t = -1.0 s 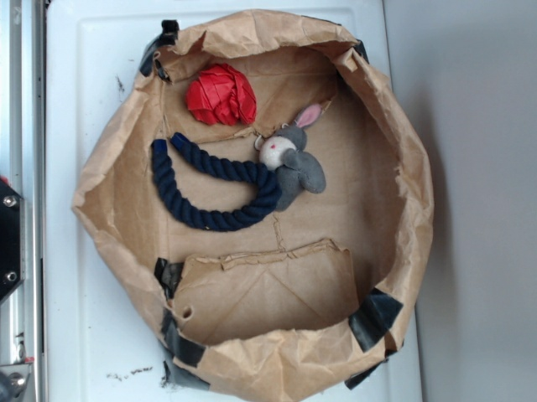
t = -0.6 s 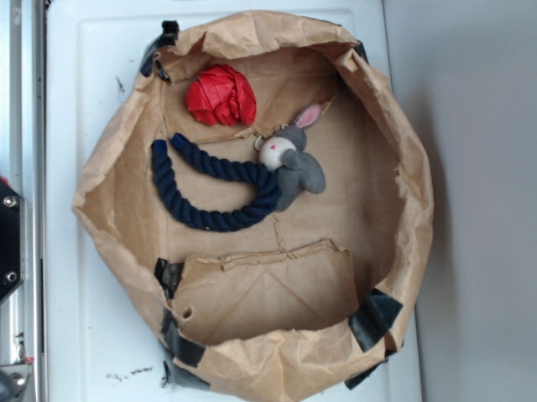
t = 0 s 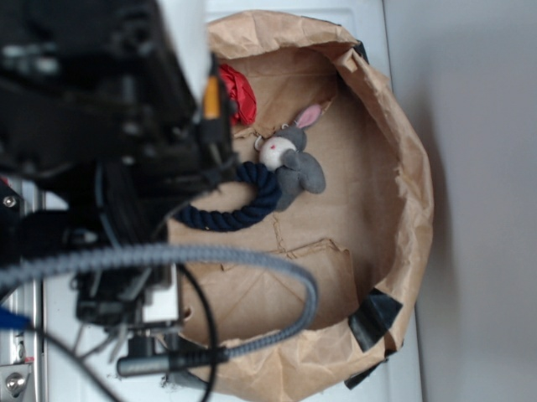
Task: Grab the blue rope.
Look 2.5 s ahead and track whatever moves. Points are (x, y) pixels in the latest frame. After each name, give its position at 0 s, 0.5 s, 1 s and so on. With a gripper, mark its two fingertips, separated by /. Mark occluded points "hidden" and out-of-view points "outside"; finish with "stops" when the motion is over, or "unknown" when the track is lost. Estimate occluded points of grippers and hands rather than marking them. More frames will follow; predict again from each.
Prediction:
black robot gripper: (189, 113)/(189, 172) (200, 119)/(210, 167) (235, 151)/(298, 142) (244, 185)/(302, 177) (249, 188)/(300, 180) (253, 190)/(298, 183)

